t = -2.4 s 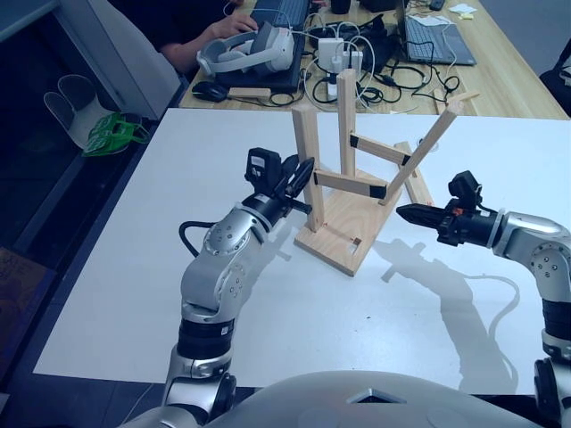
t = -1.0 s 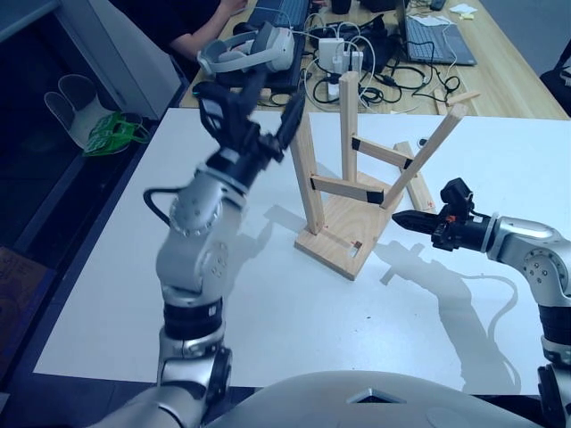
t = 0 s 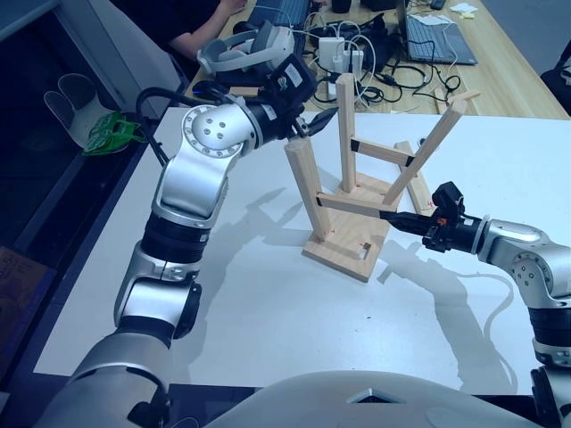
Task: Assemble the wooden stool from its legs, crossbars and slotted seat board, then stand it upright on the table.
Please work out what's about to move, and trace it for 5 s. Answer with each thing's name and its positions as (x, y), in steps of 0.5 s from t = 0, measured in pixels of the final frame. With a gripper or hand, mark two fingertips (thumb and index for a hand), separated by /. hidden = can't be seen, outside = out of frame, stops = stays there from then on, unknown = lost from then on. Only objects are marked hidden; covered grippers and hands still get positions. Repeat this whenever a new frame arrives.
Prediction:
wooden stool assembly: (359, 193) (360, 194) (362, 194) (363, 194) (368, 190) stops
left gripper: (316, 86)/(339, 107) (317, 28)/(352, 35) (336, 67)/(369, 83) (314, 17)/(361, 21) (344, 53)/(383, 61) (351, 46)/(387, 52) (331, 4)/(373, 3) (323, 10)/(366, 8) (295, 4)/(334, 3) (309, 0)/(348, 0) (339, 0)/(378, 0)
right gripper: (387, 220)/(389, 217) (388, 221)/(390, 218) (387, 224)/(389, 221) (387, 225)/(389, 221) (388, 222)/(390, 219) (409, 218)/(416, 214) (421, 213)/(435, 205) (408, 207)/(421, 194) (421, 203)/(434, 194) (475, 68)/(491, 65) (456, 0)/(475, 0)
person's hand: (240, 2)/(246, 1) outside (243, 4)/(249, 3) outside outside (239, 0)/(247, 0) (240, 1)/(247, 0) (241, 3)/(248, 2) outside (241, 16)/(250, 11) (243, 19)/(251, 14)

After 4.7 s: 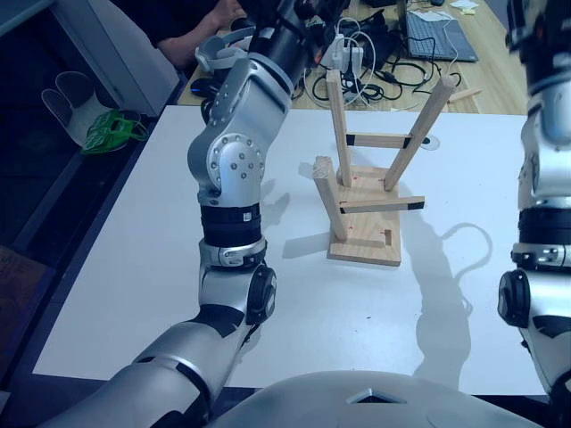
wooden stool assembly: (369, 186) (369, 186) (369, 186) (369, 186) (369, 186) (369, 186) (369, 186) (370, 187) (373, 186) (375, 181) (379, 179)
slotted wooden leg: hidden hidden (415, 9) (396, 17) (377, 25) (367, 29) (391, 16) (425, 40) (483, 177) (471, 191) (464, 182)
left gripper: (321, 0)/(361, 0) (348, 0)/(386, 0) (375, 0)/(410, 0) (367, 20)/(394, 34) (359, 40)/(377, 69) (341, 50)/(355, 87) (286, 22)/(317, 39) (258, 31)/(296, 36) (331, 160)/(342, 184) (349, 170)/(361, 194) (353, 162)/(366, 185)
right gripper: (500, 0)/(516, 0) (434, 0)/(454, 0) (368, 0)/(393, 0) (362, 0)/(386, 0) (357, 0)/(380, 0) (361, 0)/(384, 0) (406, 0)/(428, 0) (450, 32)/(470, 31) (480, 163)/(492, 158) (467, 175)/(479, 172) (461, 157)/(474, 152)
person's hand: (241, 16)/(250, 11) (244, 20)/(252, 16) (247, 24)/(254, 21) outside outside outside outside (249, 25)/(257, 23) (249, 28)/(256, 25) (248, 27)/(255, 25) (245, 17)/(252, 15)

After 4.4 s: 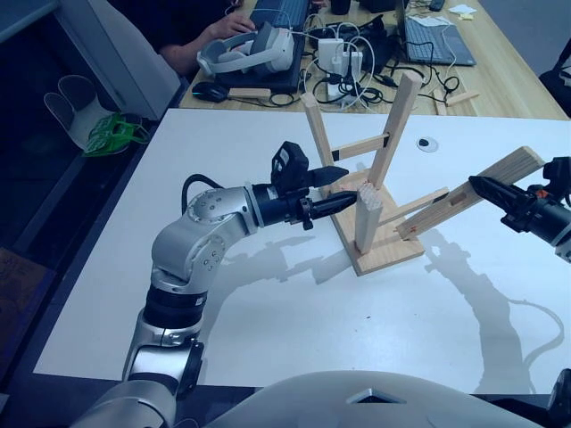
wooden stool assembly: (375, 182) (378, 179) (382, 177) (383, 176) (381, 176) (377, 173) (377, 172) (374, 168) (371, 164) (378, 166) (384, 168)
slotted wooden leg: (472, 193) (465, 184) (458, 175) (453, 171) (449, 172) (449, 166) (450, 164) (447, 161) (443, 158) (449, 161) (456, 162)
left gripper: (349, 171)/(360, 195) (352, 164)/(365, 187) (355, 156)/(371, 178) (356, 151)/(373, 172) (353, 149)/(370, 169) (352, 144)/(369, 164) (351, 142)/(369, 162) (348, 139)/(367, 158) (326, 110)/(348, 124) (288, 57)/(316, 61) (290, 55)/(317, 58)
right gripper: (468, 179)/(480, 176) (462, 160)/(475, 156) (456, 142)/(470, 137) (447, 138)/(462, 131) (436, 156)/(452, 147) (438, 146)/(463, 140) (485, 72)/(517, 61) (466, 53)/(497, 42) (423, 61)/(453, 48) (411, 76)/(436, 61) (426, 90)/(445, 76)
person's hand: (249, 29)/(256, 27) (245, 19)/(252, 17) (242, 8)/(249, 7) (241, 3)/(247, 2) (242, 4)/(248, 4) (241, 4)/(247, 3) (239, 2)/(246, 1) (238, 1)/(244, 0) (237, 0)/(244, 0) (239, 0)/(246, 0) (241, 2)/(248, 1)

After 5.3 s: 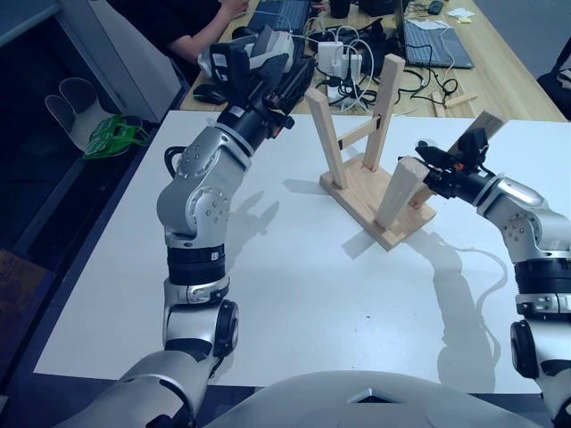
wooden stool assembly: (385, 167) (391, 164) (393, 163) (407, 175) (411, 181) (410, 183) (410, 184) (409, 186) (406, 189) (404, 192) (408, 190)
slotted wooden leg: (458, 160) (463, 153) (465, 152) (475, 185) (475, 207) (473, 208) (472, 209) (471, 213) (470, 220) (469, 226) (474, 221)
left gripper: (289, 54)/(315, 57) (267, 19)/(271, 44) (314, 116)/(327, 125) (338, 137)/(347, 157) (327, 196)/(332, 209) (317, 227)/(322, 232) (324, 228)/(327, 231) (326, 229)/(329, 232) (322, 231)/(325, 233) (318, 232)/(321, 235) (323, 236)/(326, 238)
right gripper: (398, 159)/(416, 148) (456, 21)/(485, 5) (410, 54)/(444, 35) (538, 98)/(547, 95) (496, 211)/(507, 204) (459, 243)/(470, 237) (452, 246)/(457, 241) (447, 249)/(449, 245) (445, 255)/(446, 250) (442, 260)/(444, 256) (447, 255)/(449, 250)

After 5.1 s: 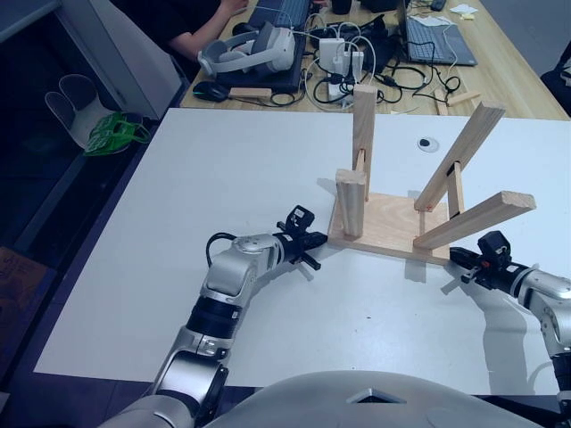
wooden stool assembly: (410, 190) (415, 191) (415, 191) (415, 191) (415, 191) (412, 193) (406, 191) (400, 177) (397, 164) (396, 158) (395, 155)
slotted wooden leg: (476, 219) (484, 218) (484, 218) (484, 218) (484, 218) (481, 221) (474, 219) (470, 192) (466, 164) (464, 148) (462, 139)
left gripper: (325, 236)/(327, 239) (331, 237)/(334, 240) (331, 237)/(334, 240) (331, 237)/(334, 240) (331, 237)/(334, 240) (328, 238)/(331, 241) (323, 236)/(326, 239) (319, 225)/(322, 228) (316, 214)/(319, 217) (315, 206)/(318, 208) (313, 199)/(316, 201)
right gripper: (449, 253)/(451, 249) (448, 251)/(450, 247) (459, 250)/(462, 247) (457, 255)/(459, 251) (455, 259)/(457, 256) (451, 265)/(452, 262) (447, 265)/(449, 262) (447, 253)/(448, 250) (448, 240)/(450, 237) (451, 231)/(452, 228) (451, 225)/(453, 222)

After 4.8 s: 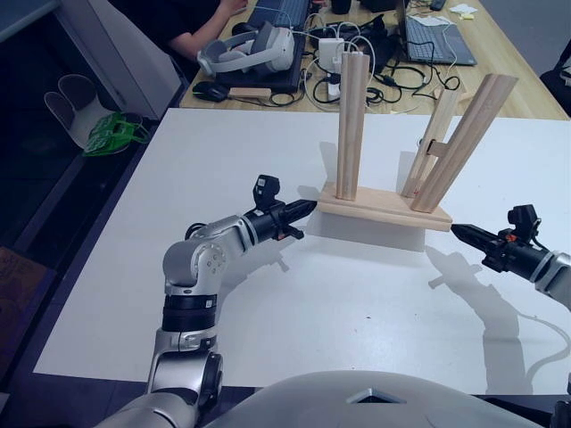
wooden stool assembly: (397, 155) (393, 155) (390, 156) (389, 157) (388, 159) (387, 163) (386, 168) (390, 169) (396, 169) stops
slotted wooden leg: (465, 142) (458, 134) (452, 129) (451, 128) (449, 126) (444, 129) (438, 135) (440, 136) (446, 135) stops
left gripper: (314, 201)/(317, 202) (312, 197)/(315, 198) (311, 193)/(314, 195) (310, 189)/(313, 191) (309, 186)/(312, 188) (309, 184)/(312, 186) (310, 184)/(313, 186) (313, 198)/(316, 200) (316, 215)/(318, 218) (322, 228)/(325, 231) (330, 225)/(333, 227)
right gripper: (451, 227)/(452, 225) (452, 221)/(453, 218) (452, 216)/(454, 213) (453, 213)/(455, 210) (453, 211)/(456, 208) (456, 207)/(458, 204) (460, 204)/(461, 201) (460, 215)/(462, 211) (460, 229)/(463, 226) (454, 226)/(457, 224) (443, 225)/(446, 221)

